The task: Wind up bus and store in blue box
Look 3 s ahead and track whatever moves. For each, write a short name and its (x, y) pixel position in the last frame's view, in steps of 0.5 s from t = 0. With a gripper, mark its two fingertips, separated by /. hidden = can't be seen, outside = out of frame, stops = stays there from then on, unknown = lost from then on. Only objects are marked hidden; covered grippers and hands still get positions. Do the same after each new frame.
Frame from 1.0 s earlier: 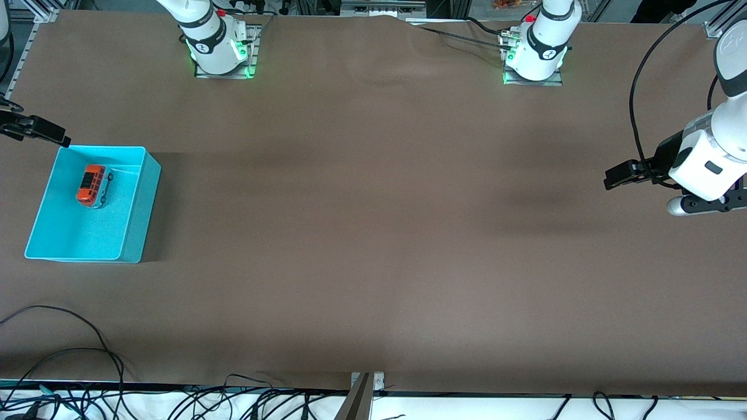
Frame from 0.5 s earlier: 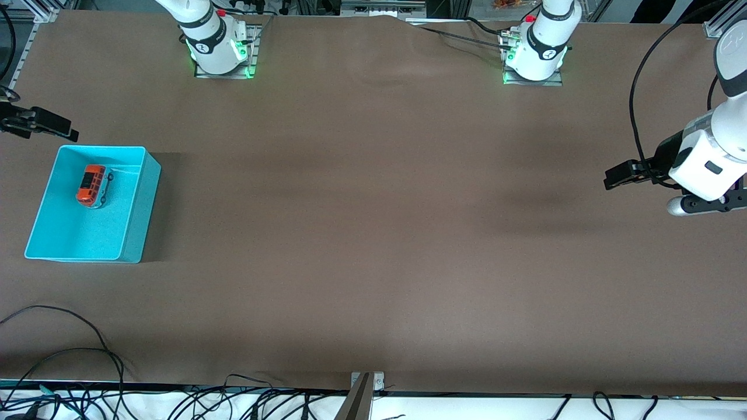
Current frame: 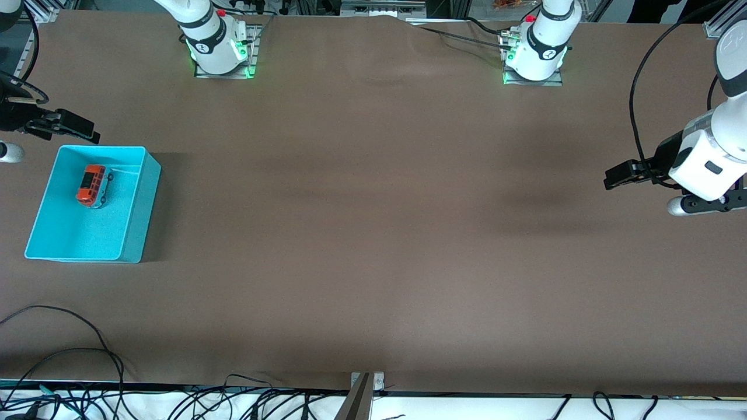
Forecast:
robot's left gripper: (607, 184)/(650, 179) (607, 184)/(650, 179) (607, 184)/(650, 179) (612, 184)/(655, 179) (630, 181)/(676, 180) (634, 178)/(681, 178) (633, 174)/(681, 174)

